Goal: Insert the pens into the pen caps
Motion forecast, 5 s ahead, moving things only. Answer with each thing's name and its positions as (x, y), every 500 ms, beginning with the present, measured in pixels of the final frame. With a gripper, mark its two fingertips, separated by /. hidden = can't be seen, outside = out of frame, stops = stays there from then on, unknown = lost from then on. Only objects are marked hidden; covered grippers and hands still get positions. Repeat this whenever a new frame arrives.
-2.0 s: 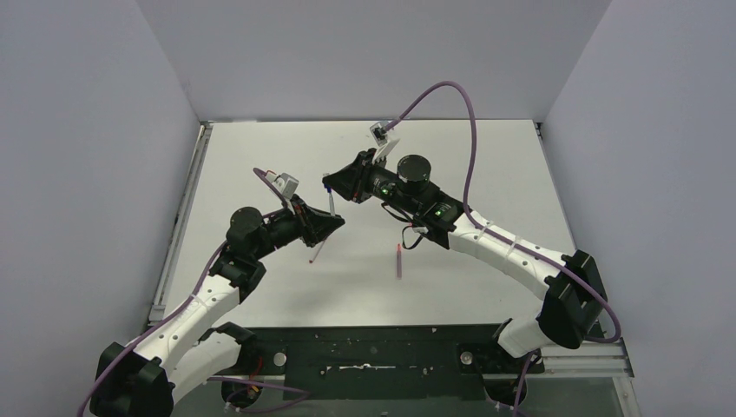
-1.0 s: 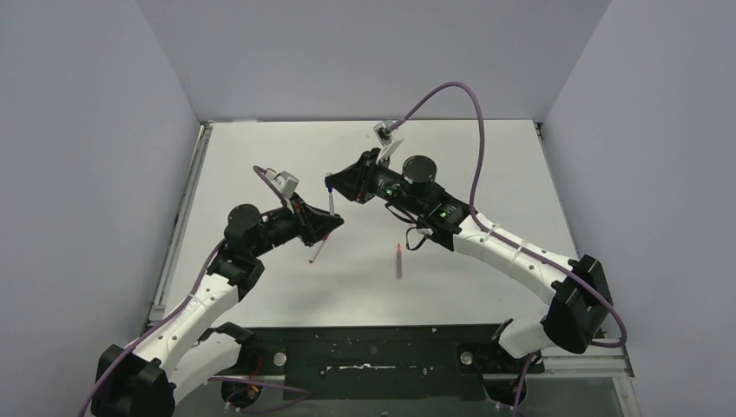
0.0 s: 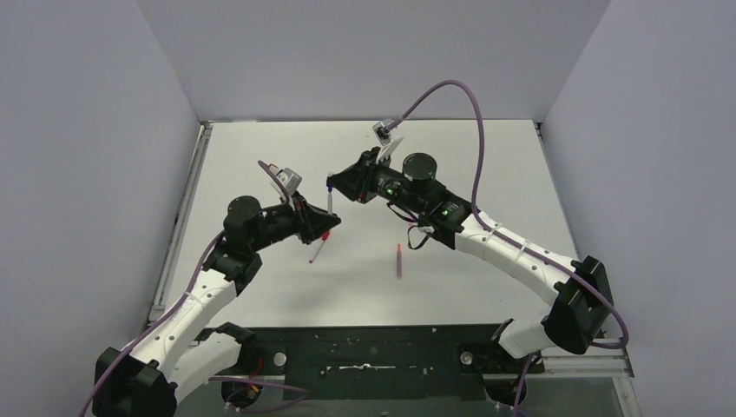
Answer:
white marker pen with blue tip: (330, 205) (328, 205) (327, 206) (324, 204) (319, 182) (321, 187) (324, 200) (325, 204) (326, 206) (327, 207) (324, 212)
blue pen cap: (330, 184) (329, 187) (330, 190) (328, 189) (321, 166) (323, 172) (328, 184) (328, 188) hidden hidden hidden
robot's left gripper: (338, 216)/(340, 217) (334, 218)/(336, 219) (333, 216)/(335, 217) (328, 220)/(330, 222) (323, 190)/(326, 192) (324, 199)/(327, 201) (328, 214)/(330, 215) (330, 215)/(332, 217) (330, 216)/(332, 218) stops
robot's right gripper: (328, 179)/(332, 177) (327, 186)/(331, 184) (328, 186)/(333, 184) (328, 193)/(332, 191) (325, 251)/(328, 250) (347, 228)/(366, 221) (330, 198)/(350, 187) (322, 187)/(337, 178) (324, 186)/(327, 184) (322, 190)/(326, 188) (319, 197)/(328, 191)

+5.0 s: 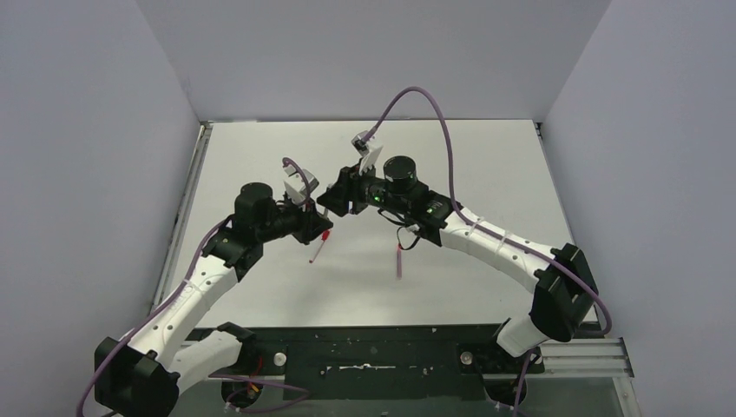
white marker pen with blue tip: (324, 212) (330, 222) (335, 237) (334, 249) stops
blue pen cap: hidden (335, 208) (341, 226) hidden hidden (338, 237) (338, 237) (338, 237) hidden hidden (338, 237)
pink highlighter pen: (399, 262) (399, 262) (399, 262) (399, 262) (399, 262) (399, 262) (399, 260) (391, 240) (377, 218) (365, 205) (358, 205)
robot's left gripper: (330, 221)/(332, 223) (331, 237)/(333, 239) (329, 261)/(332, 262) (328, 260)/(333, 262) (327, 253)/(338, 257) (327, 235)/(339, 239) (322, 232)/(333, 236) (331, 234)/(342, 238) (351, 226)/(360, 231) (356, 221)/(365, 226) (361, 219)/(363, 219)
robot's right gripper: (318, 198)/(330, 191) (399, 138)/(425, 133) (406, 204)/(431, 204) (392, 232)/(417, 230) (391, 247)/(407, 245) (393, 253)/(404, 252) (395, 253)/(399, 253) (389, 234)/(393, 233) (370, 192)/(374, 192) (362, 197)/(366, 196) (355, 197)/(359, 197)

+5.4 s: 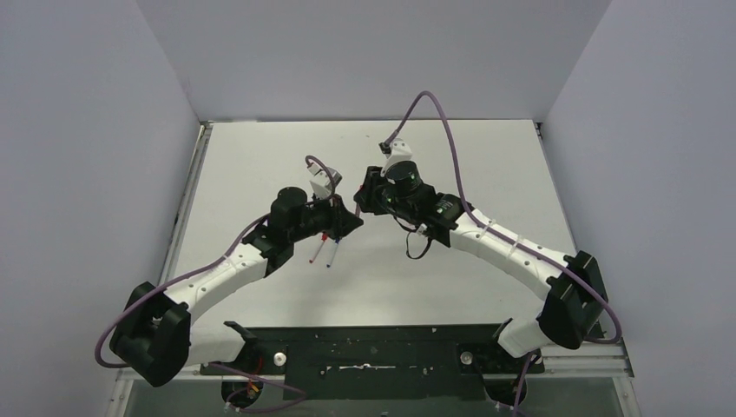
pink highlighter pen: (359, 206) (346, 221) (340, 224) (340, 221) (339, 219) (339, 218) (340, 225) (349, 217) (352, 208) stops
translucent pink pen cap: (409, 219) (409, 219) (409, 219) (409, 219) (409, 219) (409, 219) (400, 208) (373, 186) (358, 185) (357, 181) (354, 179)
robot's left gripper: (360, 219)/(362, 220) (343, 237)/(345, 238) (337, 239)/(339, 240) (336, 234)/(338, 236) (335, 235)/(338, 236) (335, 235)/(337, 237) (335, 238)/(338, 240) (351, 233)/(354, 235) (357, 221)/(359, 222) stops
robot's right gripper: (357, 195)/(366, 195) (397, 190)/(410, 191) (399, 209)/(413, 208) (404, 212)/(415, 210) (405, 214)/(414, 214) (407, 216)/(412, 215) (403, 214)/(408, 213) (367, 174)/(372, 174) (352, 179)/(357, 178) (354, 172)/(359, 171) (349, 169)/(354, 168)

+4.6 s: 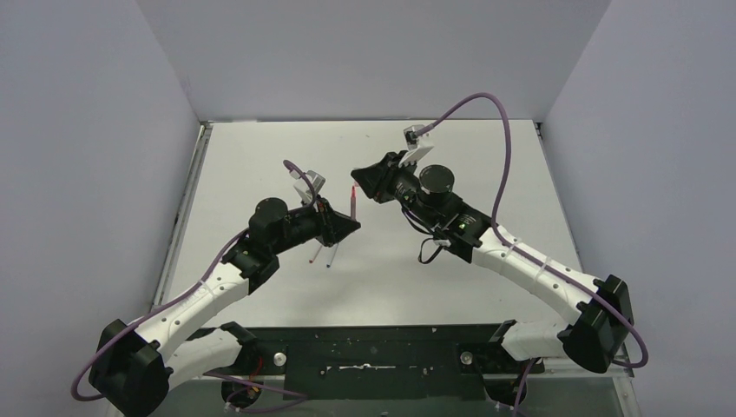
pink highlighter pen: (353, 206) (353, 207) (353, 207) (354, 209) (353, 209) (352, 211) (348, 211) (339, 175) (344, 190) (349, 204) (349, 204)
translucent pink pen cap: (357, 180) (353, 179) (352, 180) (355, 186) (355, 190) (354, 192) (350, 192) (340, 156) (347, 172) (352, 187) (352, 187)
robot's left gripper: (358, 221)/(360, 223) (358, 222)/(360, 224) (358, 223)/(360, 224) (357, 223)/(359, 224) (355, 221)/(357, 223) (354, 220)/(356, 222) (349, 221)/(351, 223) (342, 186)/(345, 188) (346, 204)/(348, 206) (351, 217)/(353, 220) (351, 217)/(353, 220)
robot's right gripper: (353, 171)/(359, 170) (349, 169)/(354, 168) (349, 171)/(354, 170) (352, 178)/(357, 177) (353, 183)/(358, 182) (353, 186)/(358, 185) (348, 193)/(353, 191) (348, 236)/(351, 235) (353, 201)/(374, 191) (341, 177)/(358, 168) (344, 175)/(348, 173)

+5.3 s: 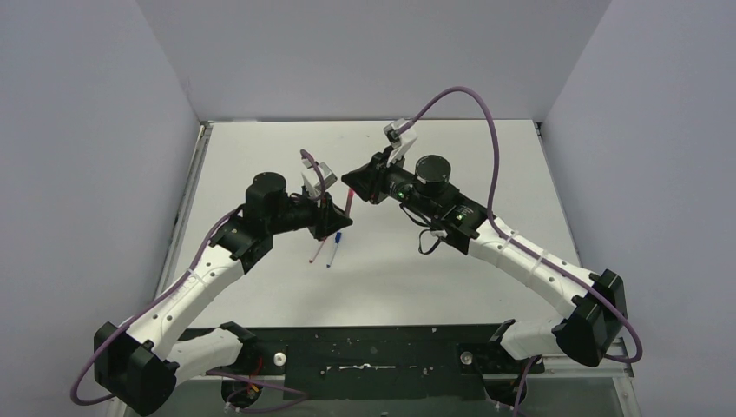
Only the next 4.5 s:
pink highlighter pen: (348, 204) (348, 209) (345, 209) (341, 209) (339, 211) (337, 213) (335, 213) (334, 214) (332, 217) (330, 219)
translucent pink pen cap: (351, 187) (352, 192) (349, 192) (346, 192) (343, 194) (340, 196) (340, 196) (338, 197) stops
robot's left gripper: (350, 217)/(352, 219) (348, 222)/(350, 224) (345, 220)/(347, 222) (342, 219)/(344, 222) (339, 221)/(341, 223) (337, 224)/(339, 226) (336, 224)/(338, 226) (335, 224)/(337, 227) (332, 226)/(334, 228) (329, 231)/(331, 233)
robot's right gripper: (343, 176)/(348, 174) (345, 184)/(349, 181) (343, 183)/(347, 181) (339, 183)/(343, 181) (335, 185)/(340, 183) (332, 189)/(336, 186) (333, 189)/(337, 187) (331, 191)/(335, 189) (330, 194)/(334, 192) (325, 199)/(329, 197)

